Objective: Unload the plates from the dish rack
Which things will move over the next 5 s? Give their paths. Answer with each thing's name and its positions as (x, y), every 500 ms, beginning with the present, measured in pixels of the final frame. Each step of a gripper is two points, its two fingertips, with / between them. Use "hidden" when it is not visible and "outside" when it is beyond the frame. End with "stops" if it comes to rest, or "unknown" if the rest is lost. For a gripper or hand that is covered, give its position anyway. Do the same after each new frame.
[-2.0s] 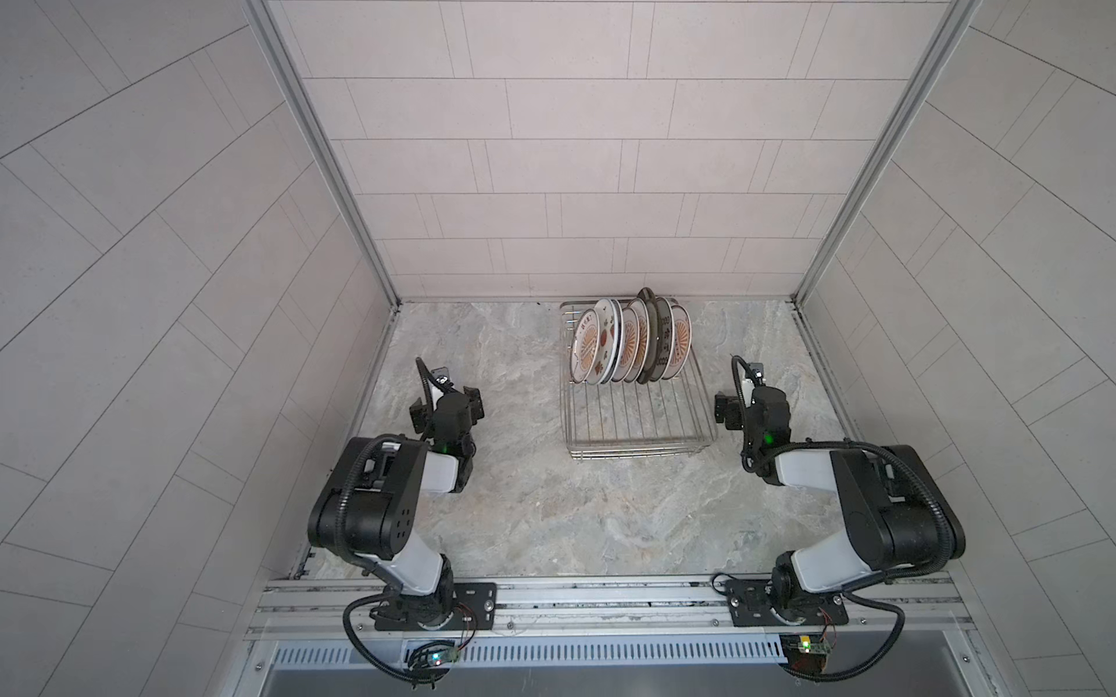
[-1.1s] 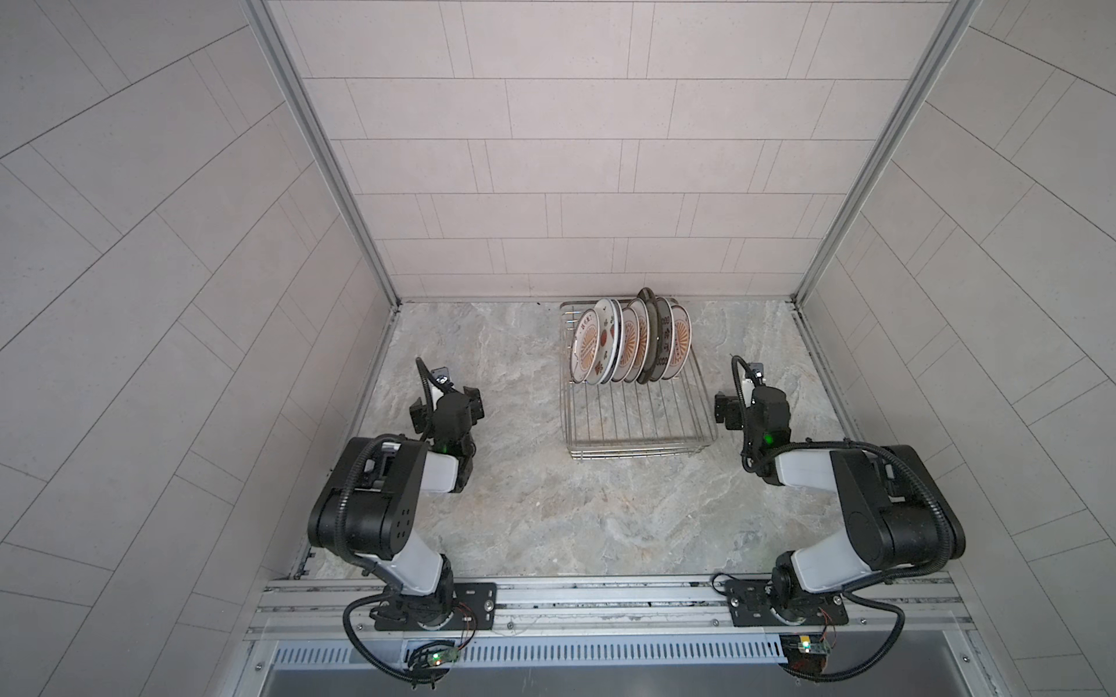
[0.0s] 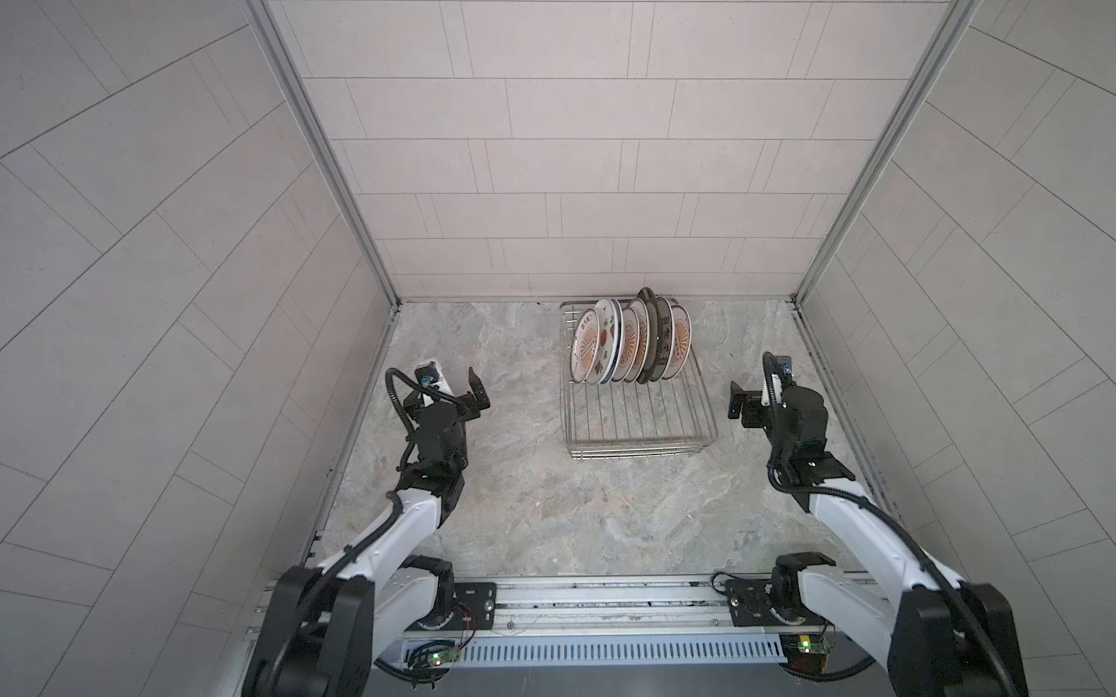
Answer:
left gripper: (471, 368)/(420, 382) (499, 392)/(462, 408) (556, 396)/(523, 394) (575, 411)/(541, 404) (593, 399)/(558, 392) (598, 392)/(563, 388) (599, 390)/(564, 387) (605, 390)/(570, 387) (604, 389)/(568, 386) stops
right gripper: (732, 382)/(785, 387) (752, 390)/(790, 403) (703, 397)/(741, 404) (638, 390)/(680, 389) (647, 350)/(680, 352) (643, 325)/(669, 325) (640, 317)/(664, 317) (640, 315)/(662, 315) (641, 315)/(659, 314) (642, 319)/(652, 318) (649, 322)/(656, 322)

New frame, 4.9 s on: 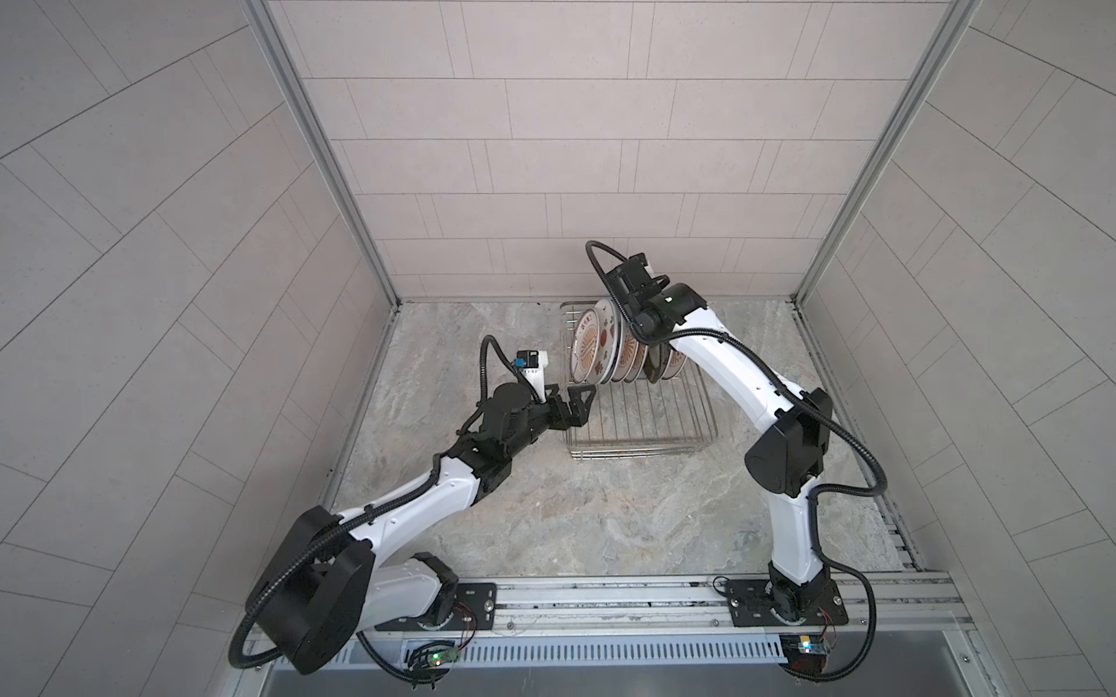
cream plate with dark striped rim: (652, 333) (670, 343) (696, 373) (650, 392) (625, 401) (620, 401) (619, 404) (616, 415) (608, 412) (570, 398) (526, 387)
left gripper: (596, 387)/(560, 383) (595, 385)/(558, 382) (596, 387)/(561, 382) (594, 403)/(577, 404) (588, 409)/(582, 415) (585, 407)/(581, 415) (584, 409)/(581, 416) (580, 416)/(576, 421) (570, 413)/(568, 419) (537, 408)/(536, 413) (497, 405)/(497, 410)
right gripper: (645, 319)/(652, 319) (671, 345)/(678, 345) (715, 383)/(720, 387) (680, 381)/(684, 387) (660, 381)/(663, 388) (652, 380)/(656, 387) (648, 384)/(651, 391) (638, 388)/(652, 397) (650, 387)/(669, 387) (645, 394)/(680, 387) (605, 416)/(641, 404)

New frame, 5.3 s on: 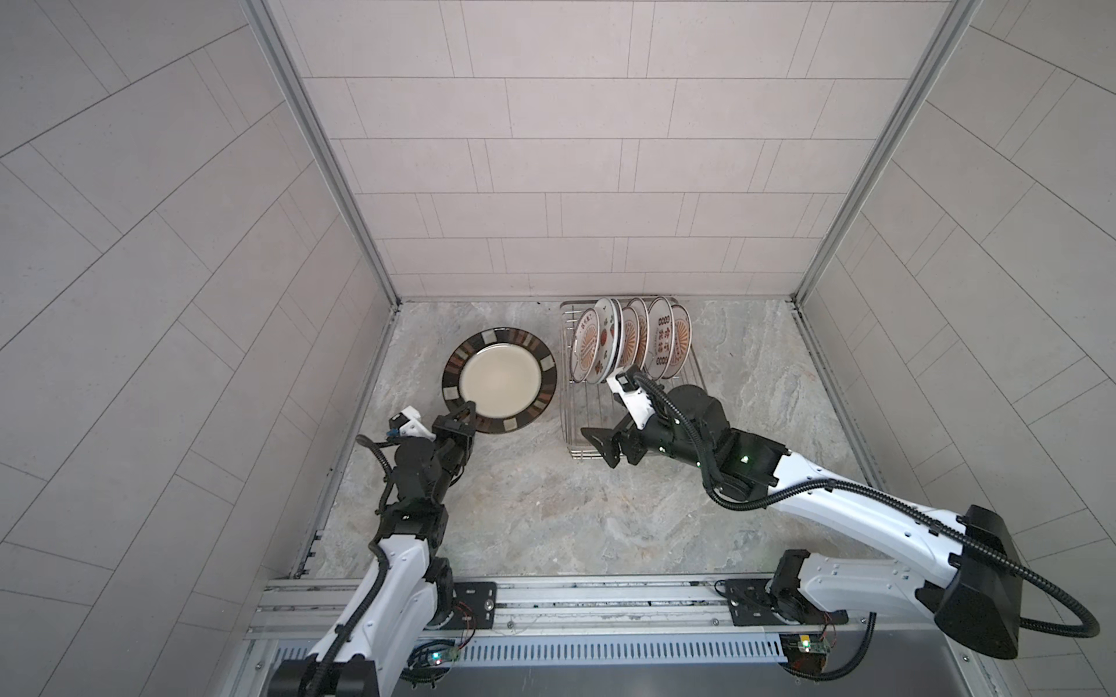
cream plate with dark striped rim: (499, 380) (476, 397) (460, 411) (460, 406) (459, 390) stops
left gripper: (473, 403)/(474, 408) (453, 420)/(455, 426) (439, 434)/(441, 439) (440, 428)/(442, 433) (439, 412)/(441, 418) (439, 404)/(441, 416) (438, 395)/(441, 414) (432, 395)/(441, 413) (433, 398)/(448, 417) (477, 406)/(474, 421) (539, 418)/(516, 420)
right gripper: (581, 429)/(617, 415) (549, 424)/(584, 409) (520, 423)/(553, 404) (510, 426)/(543, 406) (506, 427)/(539, 406) (515, 426)/(548, 406) (523, 425)/(556, 406) (536, 422)/(570, 407) (574, 413)/(612, 408) (596, 387)/(636, 391) (602, 355)/(639, 361)

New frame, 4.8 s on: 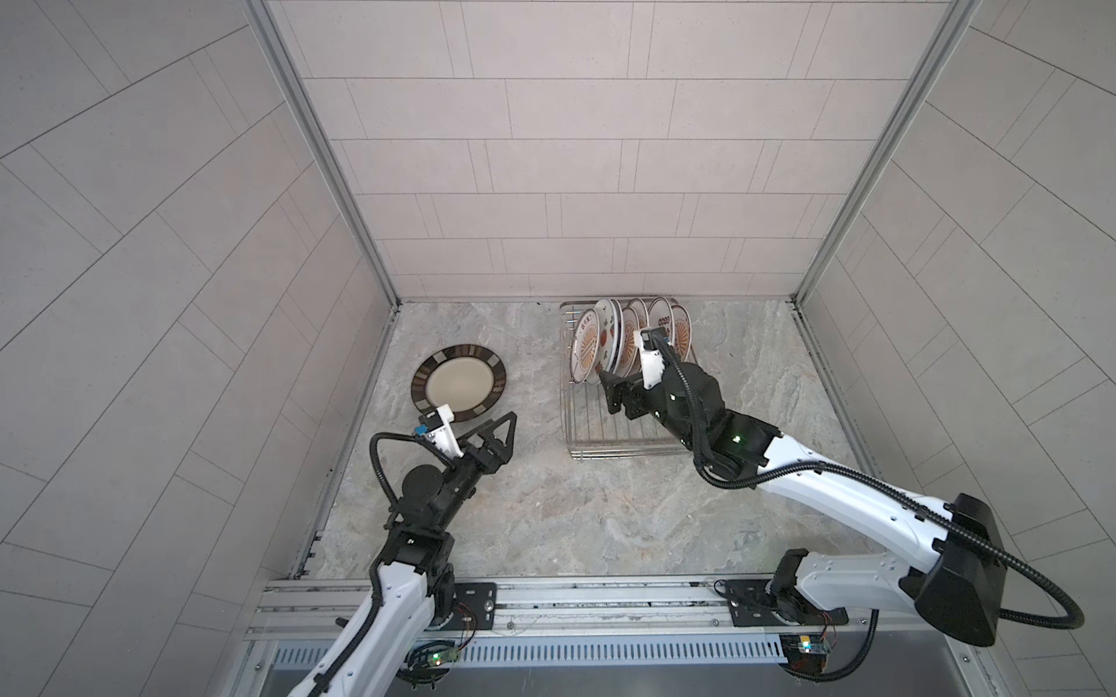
white plate with watermelon pattern: (607, 342) (607, 342) (607, 342) (607, 342) (607, 342) (607, 342) (603, 342) (602, 342) (600, 340) (619, 347) (650, 358)
left gripper: (514, 413)/(492, 422) (552, 419)/(528, 418) (567, 416)/(541, 413) (567, 415)/(539, 411) (565, 415)/(537, 411) (563, 415)/(535, 411) stops
right gripper: (596, 368)/(636, 376) (599, 345)/(634, 350) (589, 328)/(621, 331) (586, 326)/(616, 326) (588, 326)/(614, 326) (593, 326)/(610, 326) (596, 328)/(605, 328) (595, 328)/(602, 328) (595, 331)/(602, 331) (620, 343)/(627, 345) (663, 361)/(670, 365)

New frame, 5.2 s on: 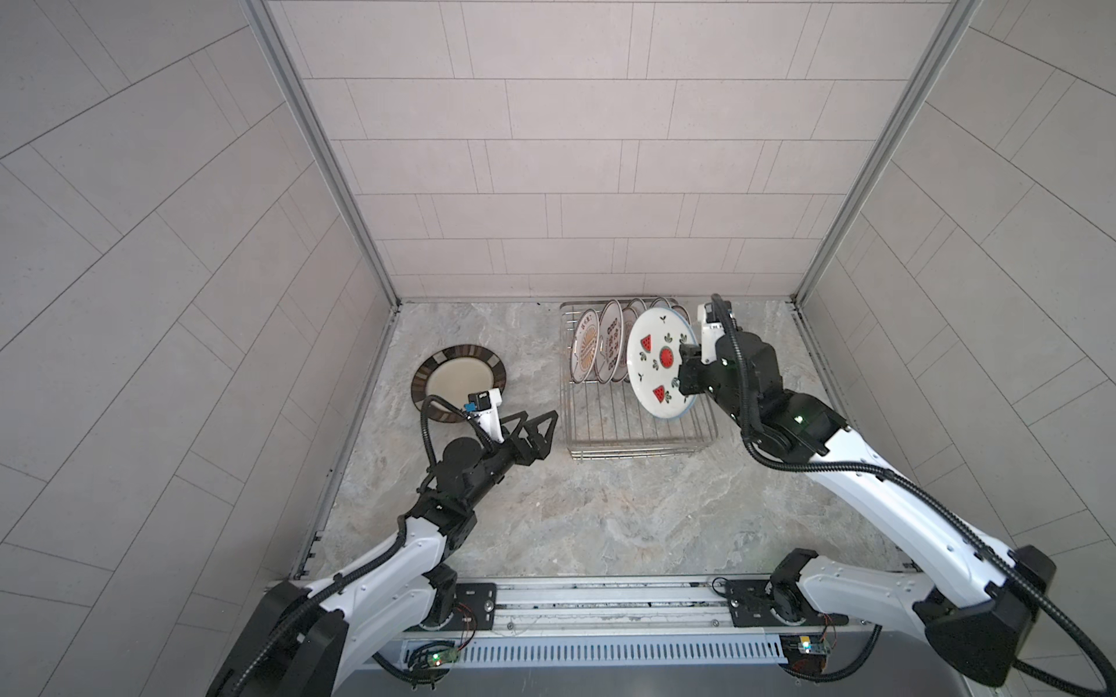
white plate with watermelon pattern: (663, 362) (643, 389) (626, 402) (616, 405) (610, 404) (610, 405) (608, 409) (592, 404) (560, 389) (523, 384) (485, 387)
left gripper: (556, 411)/(527, 413) (571, 419)/(545, 412) (582, 414)/(567, 414) (583, 405)/(575, 412) (581, 400)/(576, 409) (580, 399)/(576, 407) (577, 403)/(575, 410) (563, 399)/(561, 406) (533, 391)/(532, 398) (498, 393)/(499, 400) (463, 401)/(465, 408)
right gripper: (680, 368)/(687, 373) (664, 376)/(670, 383) (650, 382)/(655, 389) (641, 385)/(646, 391) (635, 384)/(640, 392) (628, 387)/(637, 393) (623, 391)/(644, 392) (628, 392)/(659, 386) (626, 401)/(662, 384) (590, 412)/(626, 394) (540, 416)/(574, 404)

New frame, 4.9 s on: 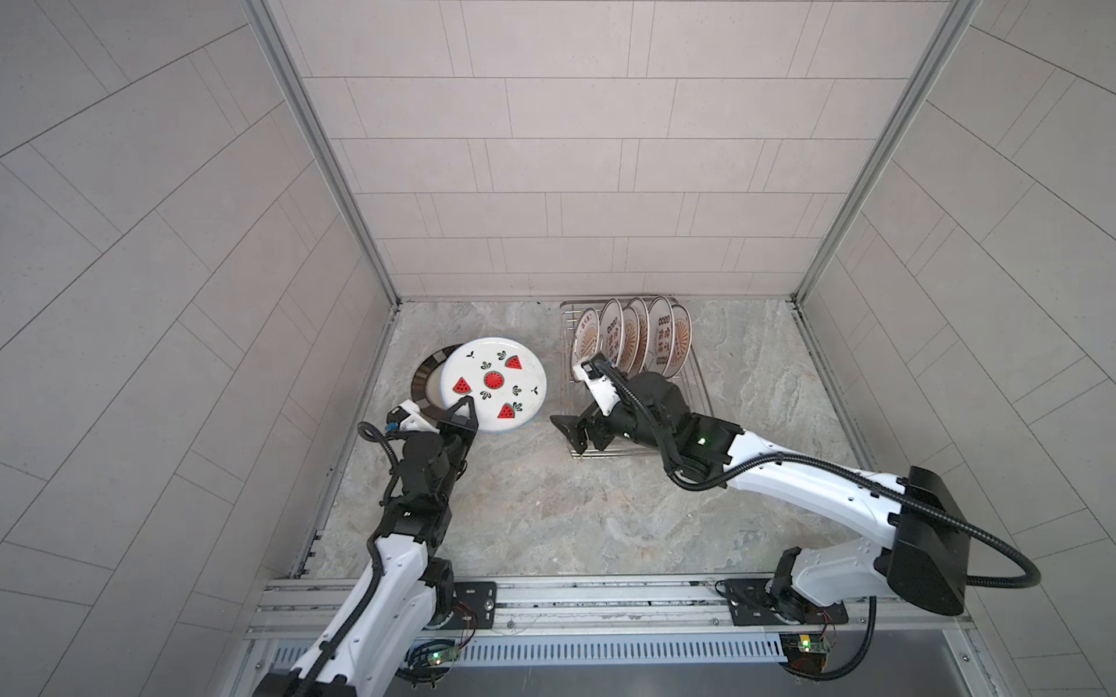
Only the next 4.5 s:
white plate with watermelon pattern: (493, 385) (462, 394) (458, 401) (457, 403) (455, 404) (455, 399) (455, 394) (455, 390) stops
left gripper: (471, 397)/(473, 404) (441, 409)/(443, 416) (439, 415)/(441, 422) (437, 417)/(439, 424) (436, 417)/(438, 424) (437, 412)/(438, 419) (437, 406)/(439, 413) (438, 402)/(439, 409) stops
right gripper: (549, 415)/(584, 404) (513, 418)/(546, 403) (502, 422)/(535, 403) stops

